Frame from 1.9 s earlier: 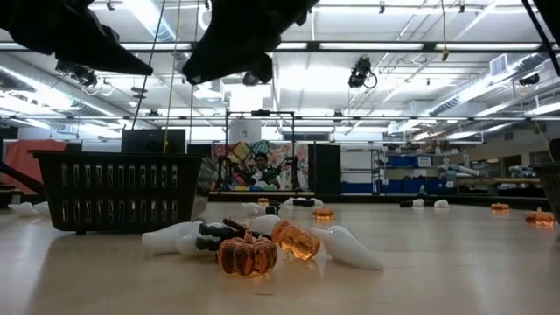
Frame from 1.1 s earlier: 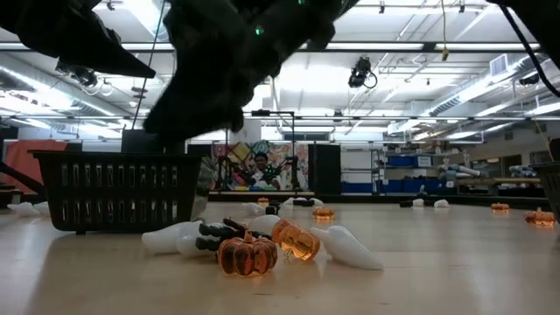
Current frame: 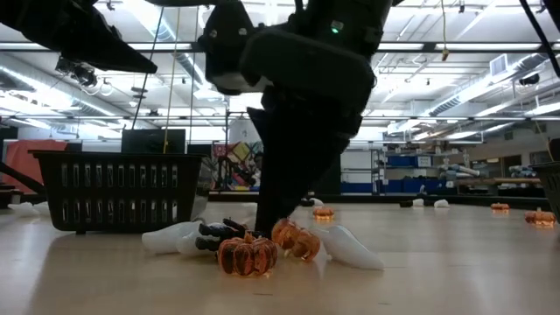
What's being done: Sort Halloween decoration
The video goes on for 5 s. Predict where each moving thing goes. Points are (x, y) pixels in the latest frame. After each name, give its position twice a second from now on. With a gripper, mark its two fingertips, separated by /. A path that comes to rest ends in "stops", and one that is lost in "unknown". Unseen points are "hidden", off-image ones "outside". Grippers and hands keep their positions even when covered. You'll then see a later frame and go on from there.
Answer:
white ghost figurine: (265, 226) (261, 226) (224, 221) (209, 220) (208, 219) (208, 218) (208, 217) (207, 218) (209, 216) (214, 217) (220, 189)
robot's right gripper: (263, 230)/(273, 221) (270, 239)/(276, 233) (272, 228)/(275, 226) (223, 208)/(247, 205) (199, 201)/(233, 199) (218, 223)/(249, 216) (205, 209)/(237, 206) (200, 207)/(231, 204) (224, 228)/(249, 221) (225, 228)/(238, 225) (241, 226)/(245, 225)

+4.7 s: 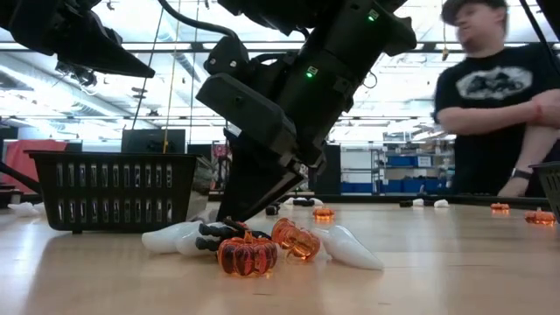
white ghost figurine: (215, 217) (223, 170) (231, 123) hidden hidden hidden hidden hidden hidden hidden hidden
white ghost figurine: (347, 248) (347, 248) (347, 248) (347, 248) (347, 248) (347, 248) (347, 248) (347, 247) (341, 243) (331, 236) (324, 230)
robot's left gripper: (153, 74)/(148, 71) (153, 74)/(147, 71) (153, 74)/(146, 69) (149, 75)/(141, 69) (148, 77)/(139, 72) (155, 60)/(147, 50) (152, 66)/(145, 56) stops
robot's right gripper: (229, 229)/(238, 227) (266, 207)/(268, 206) (248, 121)/(251, 122) (142, 107)/(150, 114) (218, 54)/(233, 81) (356, 75)/(353, 131) (334, 158)/(336, 176) (338, 243)/(336, 225) (345, 258)/(342, 237) (359, 249)/(357, 243) (366, 222)/(366, 222)

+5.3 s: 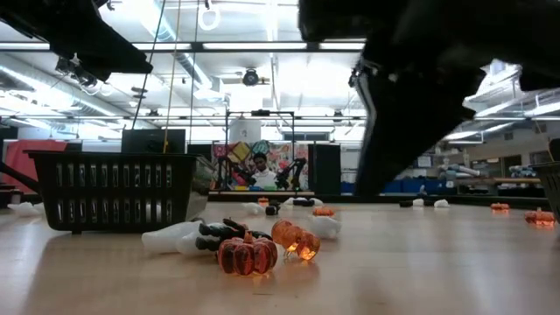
robot's left gripper: (151, 69)/(144, 59) (151, 69)/(144, 59) (151, 69)/(144, 59) (159, 10)/(149, 11) (159, 8)/(159, 8) (189, 72)/(185, 72) (181, 46)/(170, 52) outside outside outside outside
robot's right gripper: (359, 190)/(359, 190) (317, 196)/(323, 187) (314, 196)/(323, 185) (326, 213)/(333, 197) (327, 129)/(337, 122) (308, 168)/(315, 162) (320, 160)/(326, 157) (321, 158)/(329, 155) (315, 154)/(324, 155) (324, 161)/(331, 163) (331, 193)/(328, 185)

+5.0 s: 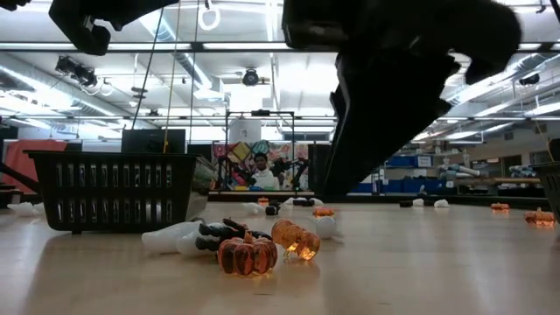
white ghost figurine: (323, 227) (326, 227) (326, 228) (327, 220) (428, 224) (434, 224) (434, 224) (434, 225) (425, 223) (390, 211) (297, 160)
robot's left gripper: outside outside outside outside outside (164, 8)/outside (162, 19)/(147, 13) stops
robot's right gripper: (331, 193)/(328, 185) (336, 232)/(326, 213) (310, 235)/(307, 225) (314, 231)/(313, 225) (344, 212)/(341, 209) (422, 195)/(412, 191) (454, 237)/(453, 224) (435, 239)/(434, 230) (422, 237)/(420, 232) (381, 213)/(382, 209) (319, 149)/(321, 151)

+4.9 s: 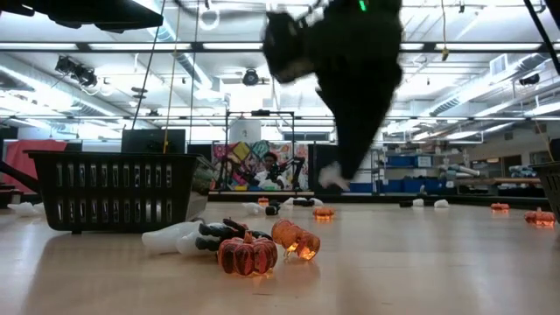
white ghost figurine: (334, 177) (149, 93) hidden hidden hidden hidden hidden hidden hidden hidden hidden
white ghost figurine: (202, 241) (202, 241) (202, 241) (202, 241) (202, 241) (202, 241) (229, 236) (241, 232) (266, 230) (271, 230) (271, 230)
black skeleton figurine: (233, 238) (233, 238) (233, 238) (233, 238) (233, 238) (233, 238) (263, 238) stops
orange translucent pumpkin: (296, 240) (296, 240) (296, 240) (296, 240) (296, 240) (296, 240) (319, 241) stops
orange translucent pumpkin: hidden hidden hidden hidden hidden hidden hidden (240, 227) (266, 227) (273, 226) (318, 210)
robot's left gripper: (161, 20)/(146, 15) (161, 23)/(145, 19) (159, 30)/(143, 26) (159, 30)/(144, 25) (159, 29)/(144, 26) (159, 29)/(144, 25) (159, 29)/(144, 25) (159, 29)/(144, 25) (159, 29)/(143, 25) (159, 29)/(143, 25) (116, 9)/outside
robot's right gripper: (346, 173)/(347, 172) (155, 91)/(164, 99) (165, 102)/(182, 121) (164, 62)/(186, 93) (141, 164)/(170, 175) (167, 227)/(183, 214) (196, 238)/(201, 229) (206, 231)/(207, 231) (250, 167)/(253, 167) (271, 201)/(273, 194) (278, 230)/(282, 219)

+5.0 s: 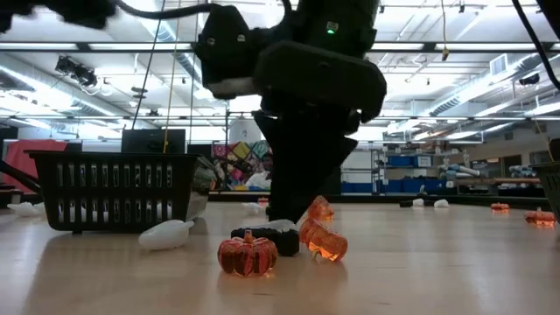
orange translucent pumpkin: (318, 210) (312, 216) (306, 218) (306, 218) (306, 218) (310, 218) (330, 217) (330, 217) (329, 216) (339, 212) (363, 203)
black slotted basket: (119, 192) (119, 192) (119, 192) (161, 192) (203, 192) (239, 192) (252, 192) stops
black slotted basket: hidden hidden hidden hidden hidden (68, 192) (80, 192) stops
robot's left gripper: (116, 9)/outside outside outside outside outside (149, 190)/(127, 183) (82, 134)/(41, 112) (26, 110)/outside (23, 118)/outside (21, 125)/outside (21, 125)/outside
robot's right gripper: (278, 230)/(282, 219) (285, 229)/(286, 216) (301, 133)/(301, 126) (285, 108)/(290, 108) (287, 110)/(291, 111) (314, 119)/(316, 120) (363, 136)/(358, 135) (328, 202)/(333, 195) (324, 216)/(329, 206) (323, 223)/(327, 216) (343, 221)/(344, 215)

